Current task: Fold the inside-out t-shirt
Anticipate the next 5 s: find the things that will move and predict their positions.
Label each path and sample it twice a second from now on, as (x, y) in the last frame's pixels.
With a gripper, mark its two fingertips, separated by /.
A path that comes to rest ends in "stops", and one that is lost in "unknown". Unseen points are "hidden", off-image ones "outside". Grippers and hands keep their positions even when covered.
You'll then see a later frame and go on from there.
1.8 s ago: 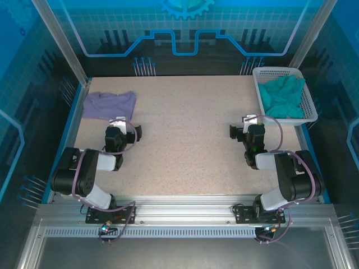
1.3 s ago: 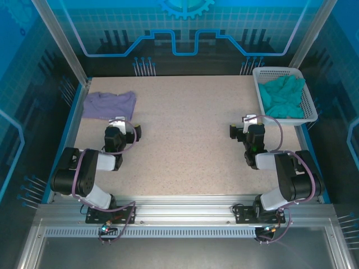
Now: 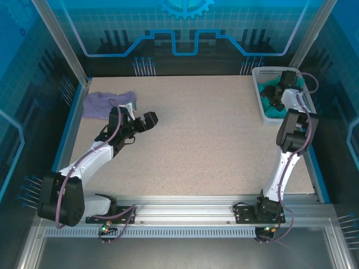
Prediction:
teal t-shirt: (281, 98) (279, 87) (276, 76) (212, 104) (185, 128) (185, 135) (185, 135) (185, 135) (182, 126) (177, 110) (174, 119)
robot's left gripper: (141, 122)/(155, 116) (139, 125)/(154, 119) (140, 124)/(155, 118) (122, 125)/(138, 117) (132, 120)/(148, 112) (131, 113)/(142, 106) (124, 105)/(134, 98) (134, 107)/(144, 99) (159, 128)/(160, 128) (139, 87)/(139, 87) (141, 93)/(141, 93)
robot's right gripper: (264, 96)/(275, 105) (269, 99)/(269, 99) (283, 58)/(283, 59) (212, 63)/(212, 63) (196, 122)/(210, 123) (197, 125)/(211, 125) (196, 129)/(210, 128) (206, 136)/(218, 136) (207, 132)/(207, 132) (231, 86)/(231, 86) (227, 95)/(228, 95)

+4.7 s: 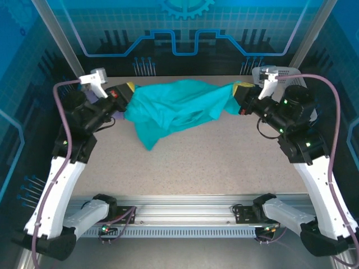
teal t-shirt: (176, 107) (174, 125) (172, 137) (172, 137) (172, 137) (172, 137) (173, 137) (173, 136) (175, 133) (176, 131) (166, 94)
robot's left gripper: (132, 83)/(133, 83) (148, 98)/(148, 98) (155, 109)/(155, 109) (154, 109)/(154, 109) (154, 110)/(154, 110) (147, 114)/(152, 112) (147, 131)/(157, 128) (159, 119)/(166, 117) (162, 118)/(164, 118) (158, 103)/(158, 103) (103, 64)/(103, 64)
robot's right gripper: (235, 85)/(235, 85) (228, 98)/(232, 98) (190, 138)/(201, 133) (209, 127)/(220, 128) (207, 120)/(214, 122) (211, 116)/(211, 116) (212, 110)/(212, 110) (212, 111)/(212, 111) (211, 111)/(211, 111) (221, 97)/(221, 97) (270, 77)/(270, 77)

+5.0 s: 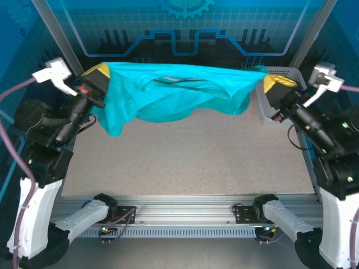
teal t-shirt: (169, 91) (134, 131) (163, 118) (180, 133) (175, 131) (177, 133) (196, 141) (197, 141) (197, 141) (196, 135) (194, 132)
robot's left gripper: (105, 64)/(105, 64) (136, 69)/(136, 69) (157, 77)/(157, 77) (168, 76)/(168, 76) (176, 80)/(176, 80) (178, 85)/(180, 86) (160, 130)/(173, 131) (149, 157)/(157, 156) (156, 156)/(156, 156) (153, 144)/(153, 144) (152, 115)/(152, 115)
robot's right gripper: (268, 76)/(268, 76) (248, 80)/(248, 80) (181, 131)/(190, 124) (199, 124)/(211, 111) (180, 119)/(190, 107) (211, 98)/(211, 98) (245, 112)/(245, 112) (224, 114)/(237, 114) (201, 173)/(211, 170) (208, 150)/(208, 150) (224, 125)/(224, 125)

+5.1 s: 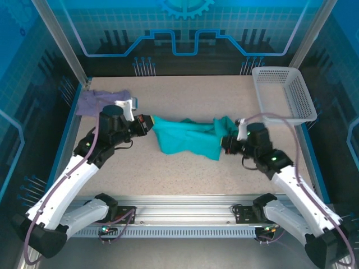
teal t-shirt: (194, 137) (194, 145) (194, 143) (194, 130) (188, 115) (178, 99) (176, 79) (185, 130) stops
robot's left gripper: (153, 119)/(153, 119) (152, 167)/(152, 167) (152, 166)/(152, 166) (149, 158)/(149, 158) (104, 90)/(104, 90) (119, 35)/(119, 35) (122, 91)/(122, 91) (145, 163)/(154, 162) (200, 156)/(208, 163) (200, 161)/(205, 167) (204, 163)/(204, 163)
robot's right gripper: (222, 140)/(222, 140) (214, 164)/(224, 163) (202, 151)/(209, 149) (218, 136)/(219, 136) (271, 99)/(271, 99) (242, 45)/(242, 45) (243, 75)/(243, 75) (229, 145)/(229, 145) (230, 141)/(230, 141) (234, 145)/(234, 145) (237, 147)/(240, 147)

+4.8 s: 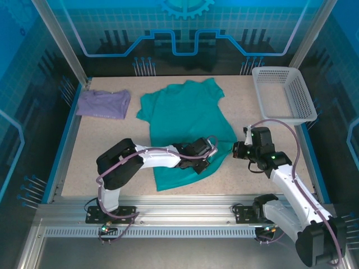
robot's left gripper: (204, 164)/(204, 164) (205, 149)/(205, 149) (195, 133)/(195, 133) (195, 132)/(195, 132) (205, 129)/(205, 129) (210, 123)/(210, 123) (209, 117)/(209, 117) (199, 101)/(200, 101) (152, 89)/(152, 89) (149, 96)/(149, 96) (137, 116)/(138, 116)
robot's right gripper: (235, 147)/(235, 147) (233, 138)/(244, 139) (195, 168)/(201, 163) (186, 151)/(192, 146) (185, 142)/(192, 137) (184, 139)/(196, 132) (187, 136)/(200, 129) (189, 138)/(195, 134) (195, 138)/(195, 138) (185, 130)/(185, 130) (198, 103)/(198, 103)

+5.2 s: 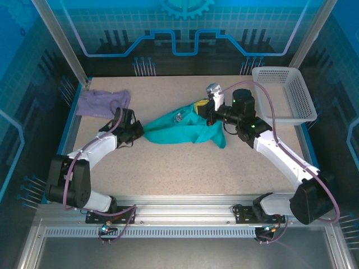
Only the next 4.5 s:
teal t-shirt: (188, 126) (184, 138) (181, 132) (177, 126) (175, 133) (175, 139) (175, 141) (188, 146) (200, 148) (180, 136)
robot's left gripper: (140, 131)/(141, 131) (159, 133)/(168, 132) (172, 126)/(180, 126) (176, 118)/(176, 118) (153, 119)/(154, 119) (147, 126)/(155, 123) (170, 120)/(182, 125) (184, 117)/(184, 117) (174, 103)/(175, 103) (156, 107)/(164, 107)
robot's right gripper: (195, 105)/(195, 105) (192, 120)/(192, 120) (192, 121)/(192, 121) (195, 110)/(195, 110) (205, 124)/(205, 124) (207, 136)/(207, 136) (206, 138)/(206, 137) (208, 135)/(208, 135) (217, 124)/(217, 124) (188, 108)/(188, 108)

